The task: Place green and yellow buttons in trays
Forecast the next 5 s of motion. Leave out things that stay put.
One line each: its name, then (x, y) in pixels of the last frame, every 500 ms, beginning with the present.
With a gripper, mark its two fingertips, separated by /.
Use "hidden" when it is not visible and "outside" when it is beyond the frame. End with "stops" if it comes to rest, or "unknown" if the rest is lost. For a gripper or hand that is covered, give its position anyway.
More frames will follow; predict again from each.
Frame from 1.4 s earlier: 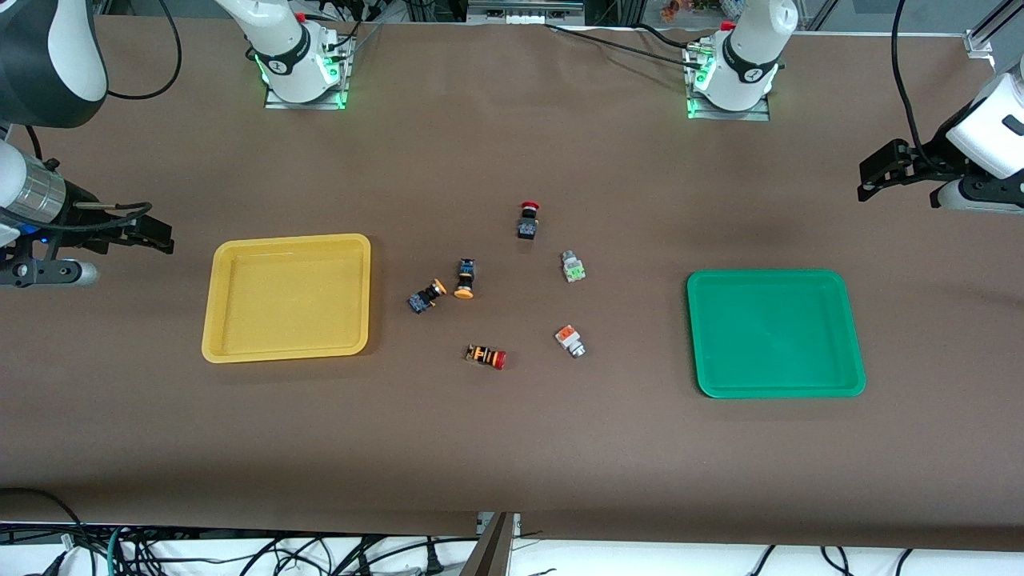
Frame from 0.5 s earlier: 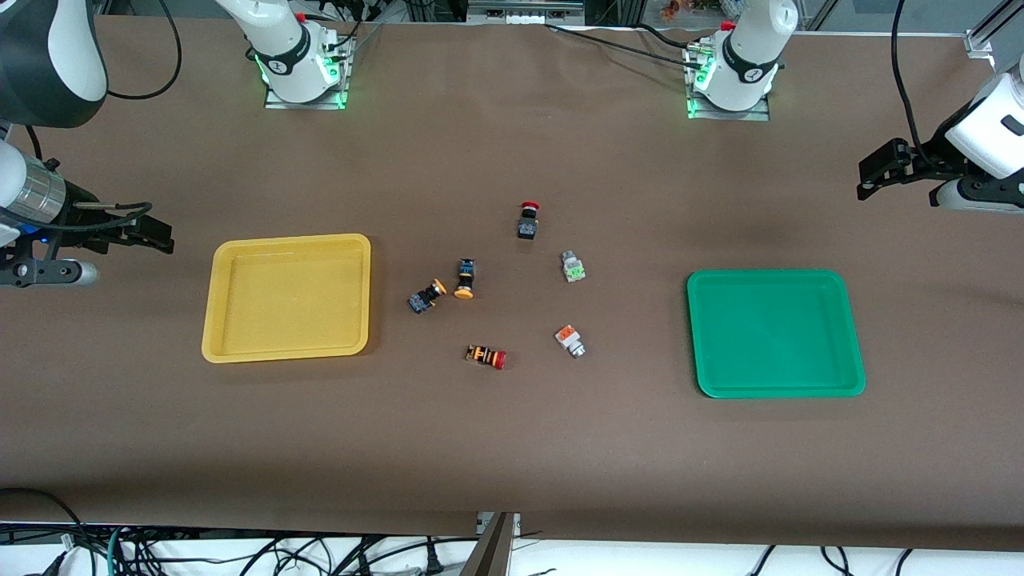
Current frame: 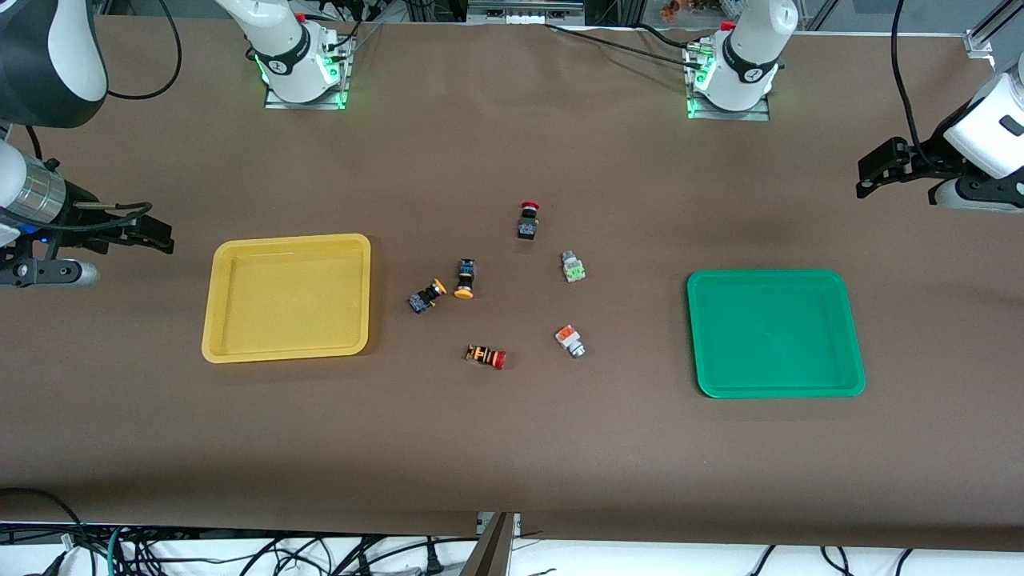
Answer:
robot's left gripper: (859, 192)/(926, 197) (849, 183)/(913, 188) (803, 194)/(861, 202) (720, 246)/(773, 246) (634, 277)/(682, 266) (584, 271)/(629, 261) (562, 278)/(604, 270) (551, 272)/(590, 264) (560, 270)/(578, 266) (580, 266)/(599, 263) (674, 271)/(695, 272)

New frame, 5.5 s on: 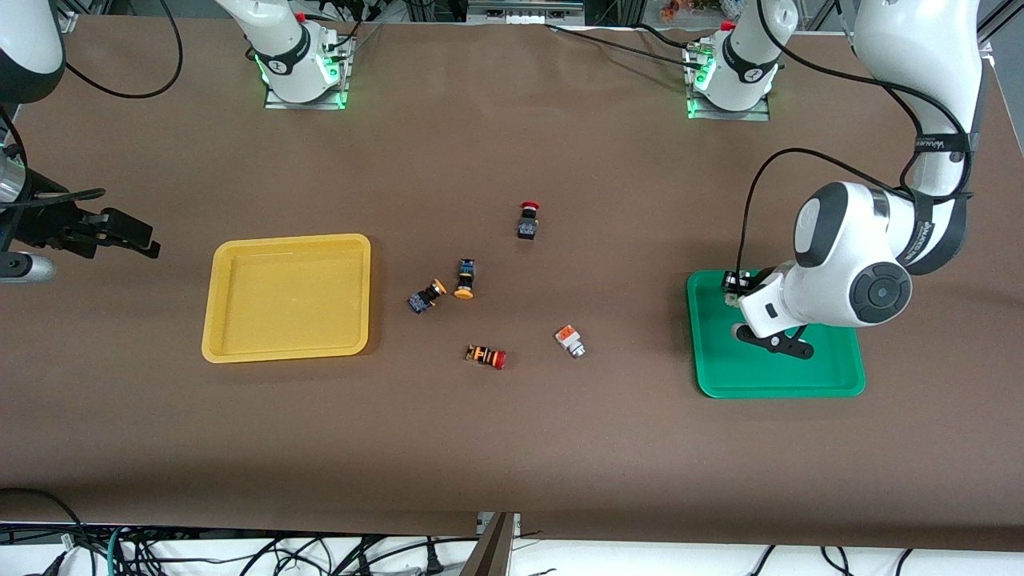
yellow-capped black button: (426, 296) (426, 296) (426, 296) (426, 296) (426, 296) (426, 296) (423, 298) (400, 302) (340, 311) (280, 320) (265, 305)
robot's left gripper: (727, 287)/(746, 293) (736, 308)/(755, 316) (722, 308)/(742, 318) (711, 305)/(753, 323) (658, 318)/(703, 318) (608, 346)/(649, 328) (599, 354)/(636, 332) (573, 365)/(606, 341) (555, 354)/(584, 327) (554, 343)/(574, 326) (560, 339)/(574, 328)
robot's right gripper: (98, 253)/(156, 253) (140, 292)/(192, 291) (263, 320)/(308, 334) (374, 311)/(405, 341) (398, 306)/(417, 343) (409, 291)/(427, 327) (423, 286)/(436, 310) (389, 308)/(401, 322) (284, 313)/(302, 323) (277, 314)/(294, 321) (252, 296)/(273, 301)

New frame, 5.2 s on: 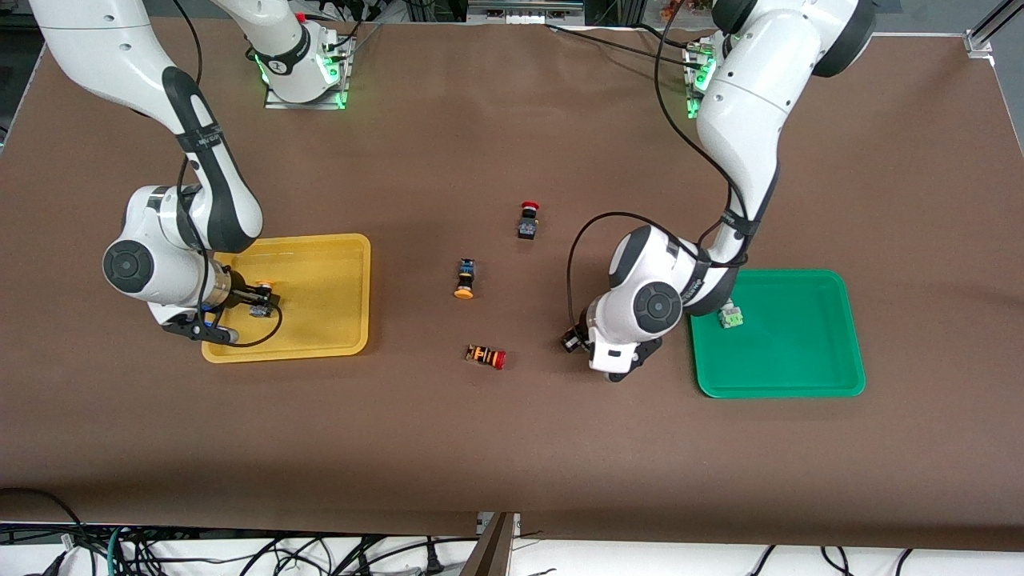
orange and white button: hidden hidden hidden (778, 297) (777, 318) (766, 326) stops
yellow-capped black button: (464, 278) (464, 278) (464, 278) (464, 278) (461, 284) (419, 297) (335, 303) (300, 301) stops
robot's left gripper: (571, 335)/(585, 323) (647, 304)/(665, 295) (714, 292)/(735, 289) (769, 288)/(790, 290) (773, 307)/(789, 315) (768, 311)/(791, 329) (785, 284)/(827, 308) (875, 270)/(939, 283) (893, 253)/(960, 249) (892, 214)/(958, 210) (887, 209)/(953, 208)
robot's right gripper: (245, 294)/(275, 301) (293, 291)/(331, 307) (405, 265)/(442, 283) (449, 276)/(484, 289) (459, 282)/(478, 289) (426, 297)/(439, 302) (319, 308)/(335, 310) (292, 307)/(310, 308) (231, 292)/(277, 296) (110, 244)/(161, 246) (53, 247)/(112, 250)

